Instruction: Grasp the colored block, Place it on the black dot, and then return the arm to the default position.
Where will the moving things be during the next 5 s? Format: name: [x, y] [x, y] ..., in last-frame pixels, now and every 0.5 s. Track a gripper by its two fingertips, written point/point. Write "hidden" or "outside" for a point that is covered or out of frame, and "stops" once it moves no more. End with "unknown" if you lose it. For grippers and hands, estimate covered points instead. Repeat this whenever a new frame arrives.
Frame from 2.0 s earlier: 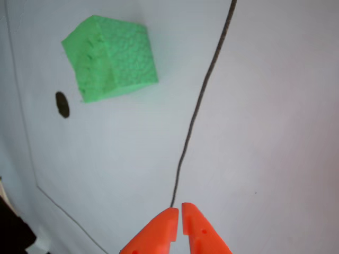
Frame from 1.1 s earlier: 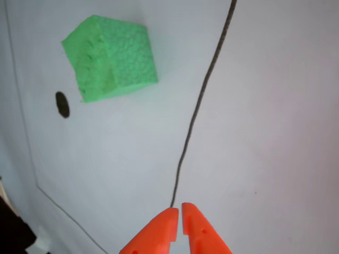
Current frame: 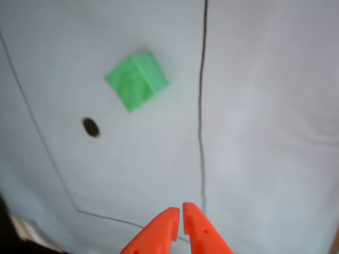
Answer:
green foam block: [137, 80] [204, 165] [227, 130] [184, 123] [158, 156] [150, 163] [137, 185] [123, 212] [122, 225] [152, 225] [154, 225]
orange gripper: [176, 208]/[187, 203] [176, 209]/[187, 204] [176, 209]/[187, 204] [176, 209]/[187, 204] [172, 208]/[186, 203] [84, 206]/[186, 202] [57, 208]/[186, 202] [47, 211]/[186, 204] [76, 207]/[186, 204] [113, 204]/[186, 204] [118, 204]/[187, 204]

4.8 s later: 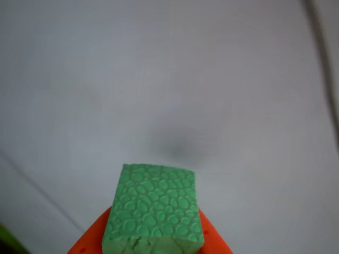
green foam block: [154, 225] [154, 225] [154, 225] [154, 225] [154, 225] [154, 225] [154, 225] [154, 225] [149, 227] [132, 227] [151, 173]
orange gripper: [118, 204]/[186, 204] [118, 204]/[187, 204] [118, 204]/[187, 204] [118, 204]/[187, 204] [118, 204]/[187, 204] [118, 204]/[187, 204] [118, 204]/[186, 204] [118, 204]/[186, 204] [106, 205]/[186, 204] [49, 211]/[185, 204] [66, 212]/[185, 203]

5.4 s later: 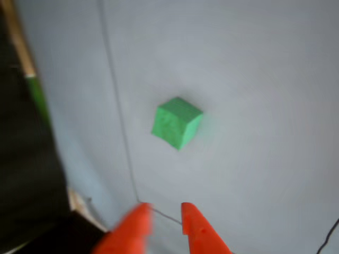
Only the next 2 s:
green foam block: [177, 122] [170, 122] [142, 114] [73, 97] [22, 88]
orange gripper: [147, 204]/[185, 203] [162, 207]/[184, 204] [172, 209]/[183, 204] [173, 209]/[184, 204] [175, 209]/[186, 204]

